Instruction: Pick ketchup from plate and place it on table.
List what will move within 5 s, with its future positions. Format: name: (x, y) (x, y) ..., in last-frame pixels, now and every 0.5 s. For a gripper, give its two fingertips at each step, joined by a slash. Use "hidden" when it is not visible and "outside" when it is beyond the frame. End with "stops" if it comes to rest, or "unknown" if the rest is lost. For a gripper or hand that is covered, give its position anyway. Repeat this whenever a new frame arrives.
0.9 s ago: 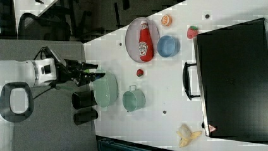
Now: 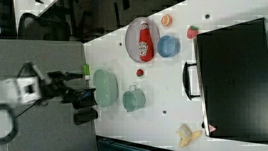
red ketchup bottle: (145, 43) (145, 43) (145, 42) (146, 41) (146, 41) (145, 40) (145, 39) (136, 39) (108, 42) (106, 54) (127, 75)
black robot gripper: (95, 90)/(83, 75) (120, 76)/(112, 70) (141, 63)/(136, 63) (148, 56)/(143, 56) (154, 48)/(149, 48) (154, 46)/(149, 46) (153, 44)/(148, 44) (145, 44)/(140, 44) (118, 48)/(113, 48) (116, 61)/(112, 61) (137, 82)/(132, 81)

